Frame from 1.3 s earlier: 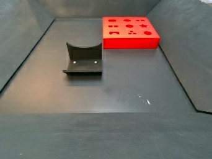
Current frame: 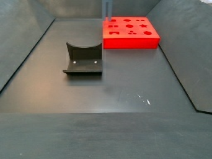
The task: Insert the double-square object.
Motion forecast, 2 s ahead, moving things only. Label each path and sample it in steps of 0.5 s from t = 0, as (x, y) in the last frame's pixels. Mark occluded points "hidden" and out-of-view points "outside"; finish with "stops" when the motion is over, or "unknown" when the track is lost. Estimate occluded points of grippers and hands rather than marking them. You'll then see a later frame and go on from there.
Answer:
blue-grey double-square peg: (107, 9) (110, 10) (112, 11) (114, 12) (114, 12)

